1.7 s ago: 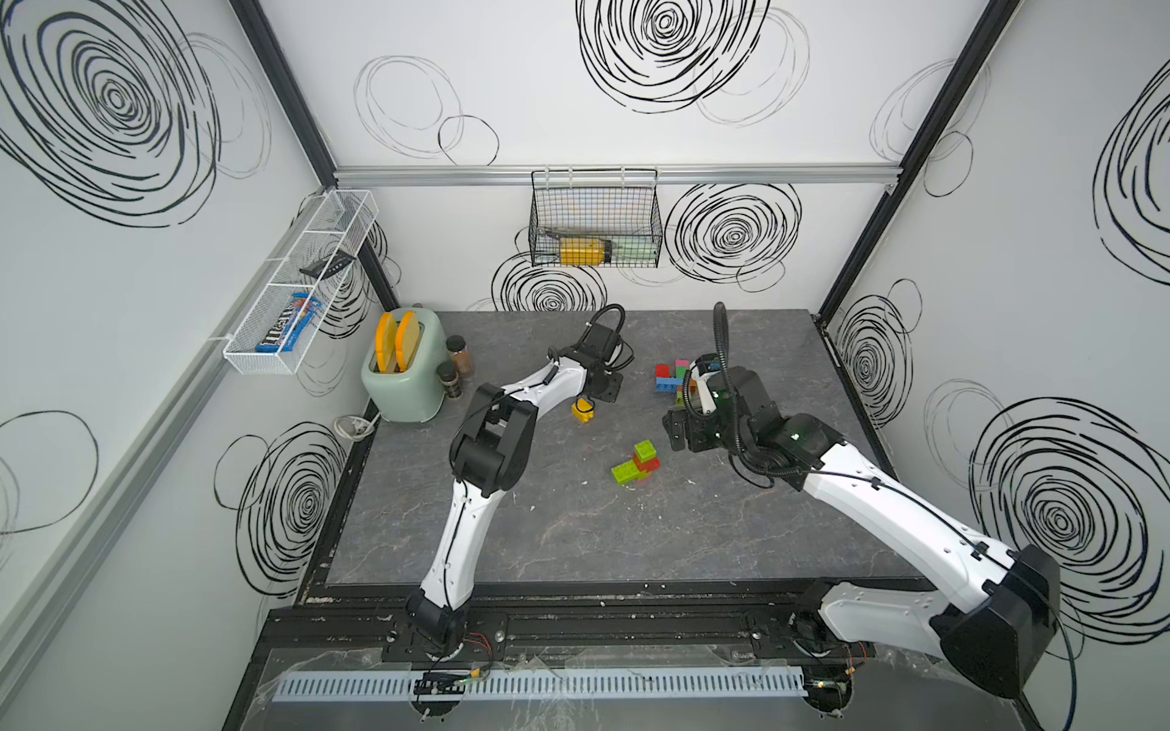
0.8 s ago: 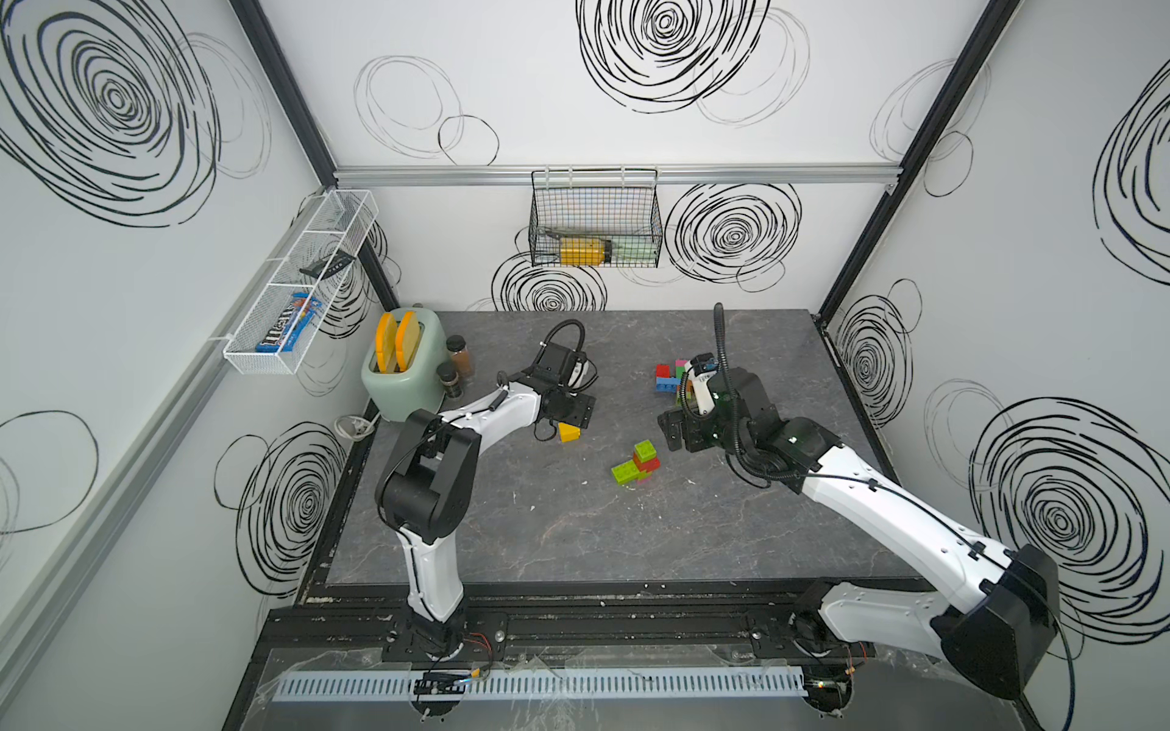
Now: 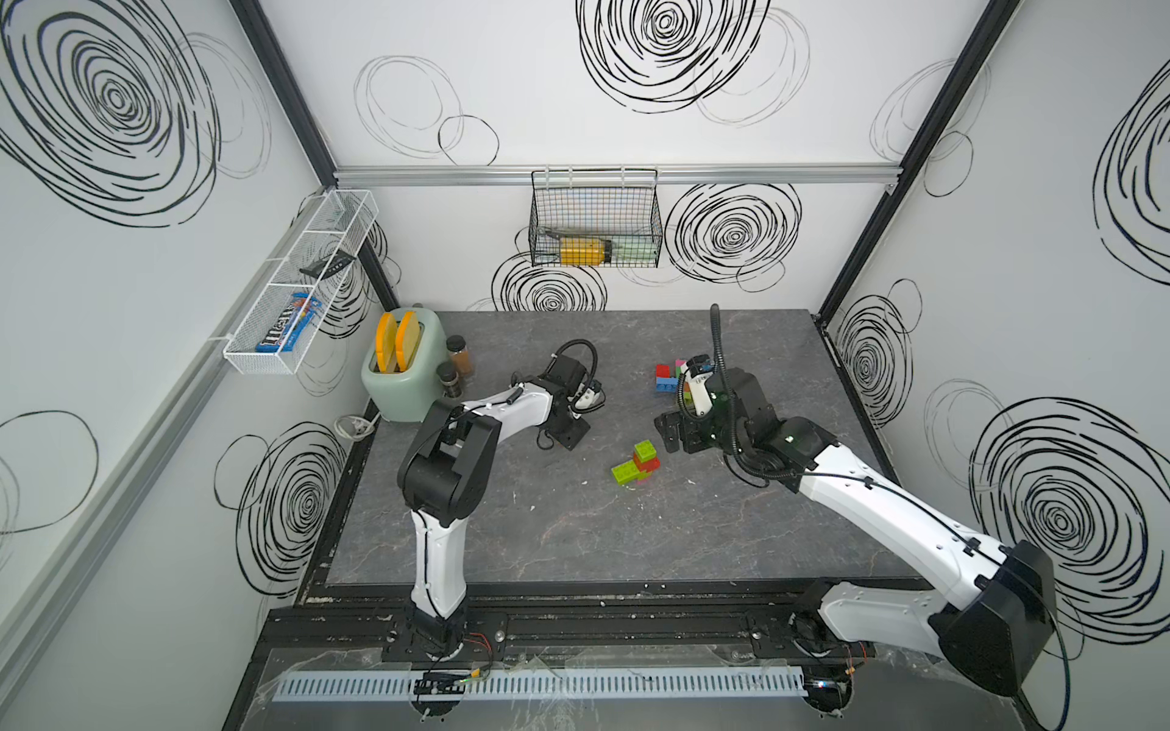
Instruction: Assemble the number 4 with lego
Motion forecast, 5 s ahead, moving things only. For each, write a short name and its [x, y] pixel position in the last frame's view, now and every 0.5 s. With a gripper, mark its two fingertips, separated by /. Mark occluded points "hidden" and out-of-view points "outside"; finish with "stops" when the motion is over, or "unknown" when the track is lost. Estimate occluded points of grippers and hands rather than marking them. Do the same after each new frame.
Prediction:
yellow lego brick: hidden hidden [601, 417] [607, 423] [605, 420] hidden [572, 481] stops
left gripper: [574, 448]/[559, 439] [588, 424]/[577, 412] [606, 422]/[597, 411] [612, 435]/[598, 418] [579, 450]/[563, 425] [533, 473]/[524, 445] [564, 488]/[558, 463] [582, 493]/[565, 473] stops
right gripper: [667, 450]/[656, 422] [663, 443]/[644, 418] [647, 438]/[623, 415] [625, 435]/[606, 414] [602, 456]/[586, 438] [587, 489]/[566, 471] [606, 472]/[581, 445] [669, 449]/[651, 412] stops

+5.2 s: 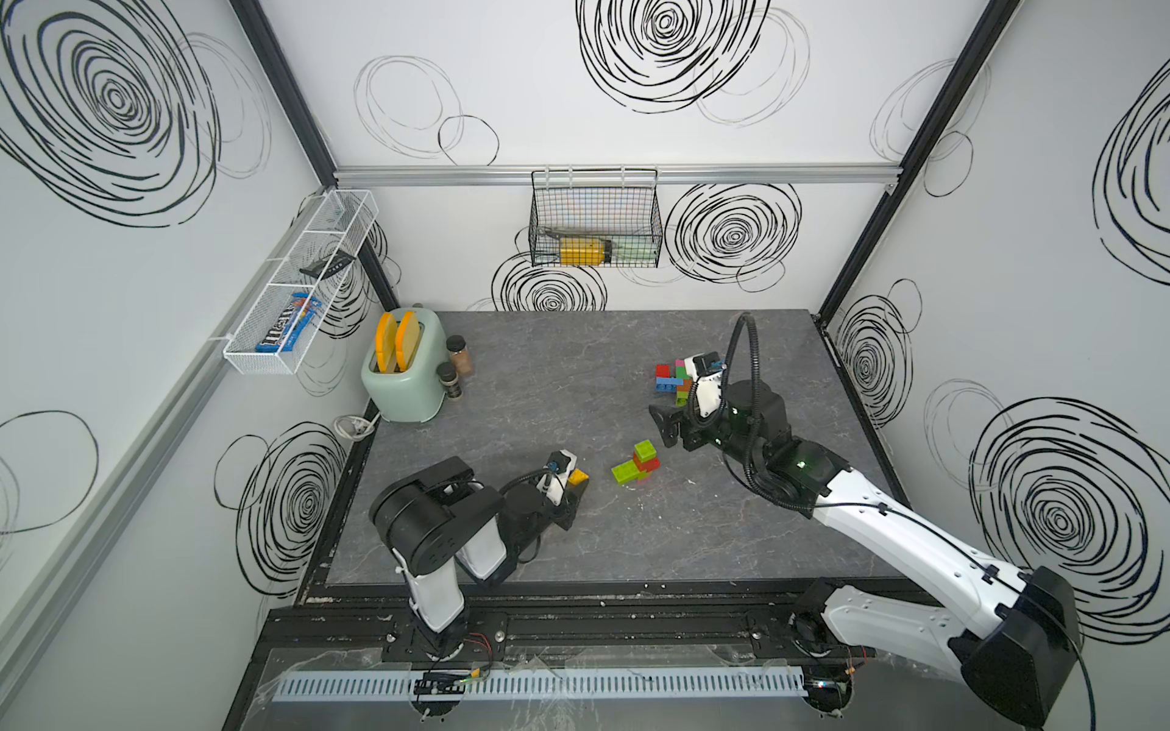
yellow lego brick: [576, 477] [576, 477] [576, 474] [579, 468] [590, 450] [601, 454] [612, 459] stops
left gripper: [585, 484]/[569, 471] [585, 482]/[569, 471] [585, 480]/[569, 469] [586, 474]/[571, 463] [598, 457]/[583, 444] [607, 461]/[594, 448] [616, 466]/[605, 451] [617, 467]/[605, 453] [618, 467]/[607, 453] [618, 471]/[606, 451] [616, 483]/[600, 451]
right gripper: [665, 444]/[649, 408] [655, 478]/[637, 447] [644, 491]/[628, 462] stops

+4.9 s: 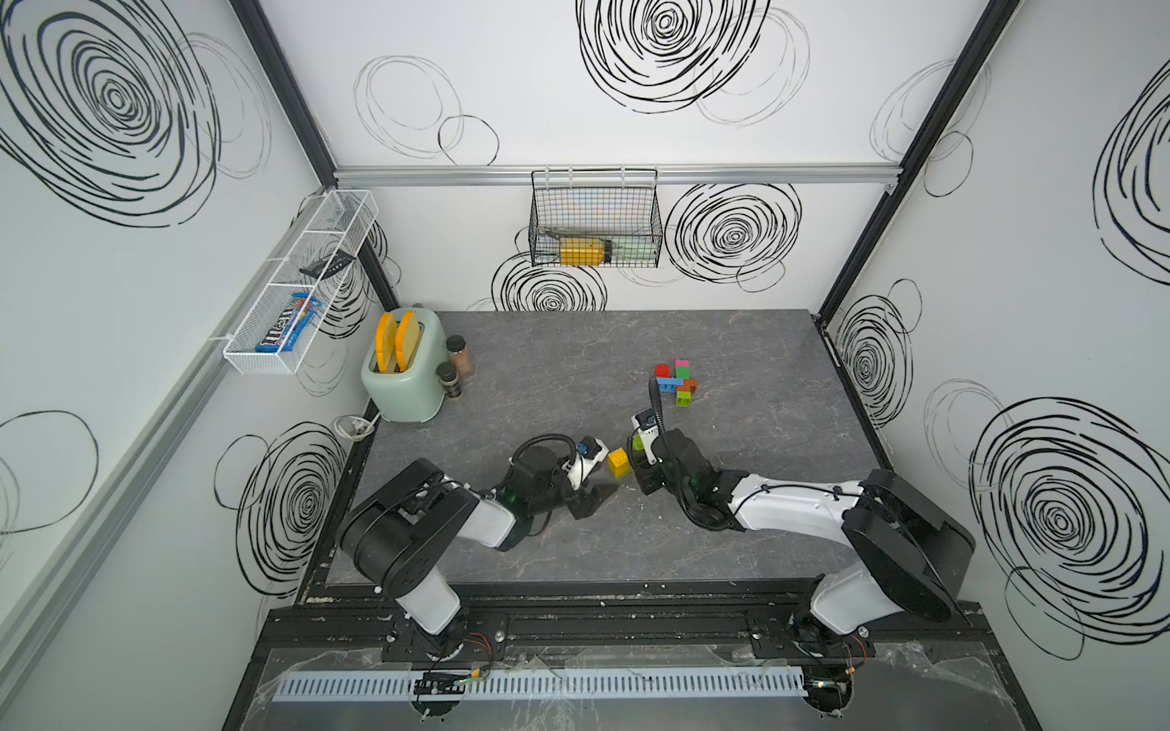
yellow lego brick: [618, 461] [618, 461] [618, 461] [620, 461] [606, 435] [601, 391] [603, 382] [601, 382] stops
lime, red and pink lego assembly: [633, 459] [633, 459] [633, 459] [634, 459] [622, 428] [616, 393] stops
left gripper: [614, 486]/[600, 451] [619, 476]/[601, 450] [621, 473]/[608, 451] [623, 472]/[610, 453] [611, 448]/[597, 428] [606, 402]/[594, 385] [609, 391]/[596, 375] [608, 390]/[595, 375] [604, 389]/[590, 373] [564, 397]/[552, 381] [486, 433]/[475, 408]
right gripper: [647, 486]/[634, 457] [647, 486]/[634, 457] [647, 486]/[634, 457] [649, 486]/[636, 457] [666, 490]/[648, 459] [705, 457]/[694, 427] [711, 452]/[700, 422] [711, 453]/[700, 425] [719, 443]/[713, 414] [762, 439]/[756, 422] [748, 439]/[750, 411]

